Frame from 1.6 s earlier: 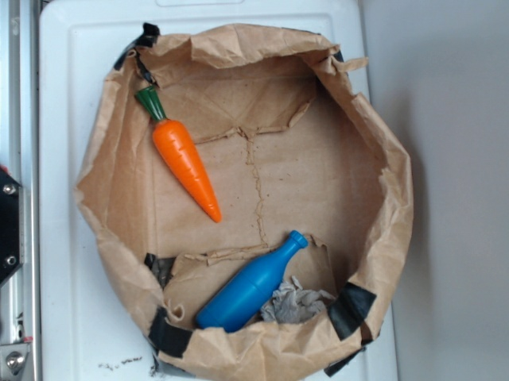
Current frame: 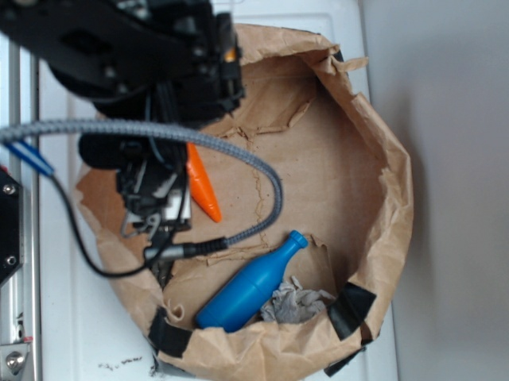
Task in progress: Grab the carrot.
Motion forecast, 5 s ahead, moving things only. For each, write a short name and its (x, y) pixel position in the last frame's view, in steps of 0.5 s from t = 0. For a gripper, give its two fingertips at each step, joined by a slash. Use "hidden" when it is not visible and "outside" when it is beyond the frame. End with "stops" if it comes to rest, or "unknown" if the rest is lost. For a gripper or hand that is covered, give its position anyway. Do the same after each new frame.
orange toy carrot: (180, 156) (180, 156) (180, 156) (180, 156) (170, 162) (146, 175) (154, 179) (167, 179) stops
black robot gripper: (170, 194)/(189, 107) (185, 184)/(208, 101) (201, 173)/(227, 94) (188, 181)/(227, 109) (157, 204)/(203, 139) (127, 229)/(165, 167) (132, 223)/(176, 158) (144, 213)/(195, 143) (144, 213)/(196, 143) (145, 212)/(198, 144) (149, 209)/(208, 149)

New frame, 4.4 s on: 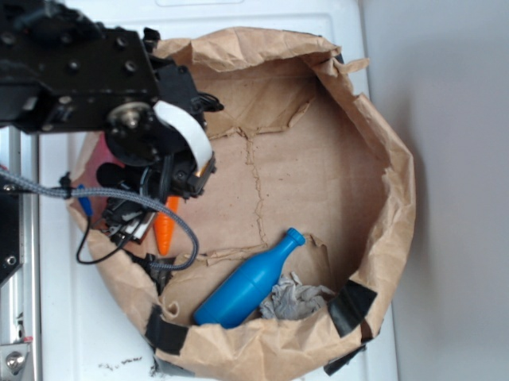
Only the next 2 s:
orange toy carrot: (167, 179) (167, 179) (181, 179) (175, 186) (165, 201)
black robot gripper: (144, 213)/(196, 143) (148, 210)/(206, 148) (159, 200)/(208, 159) (156, 204)/(197, 172) (147, 222)/(185, 188)

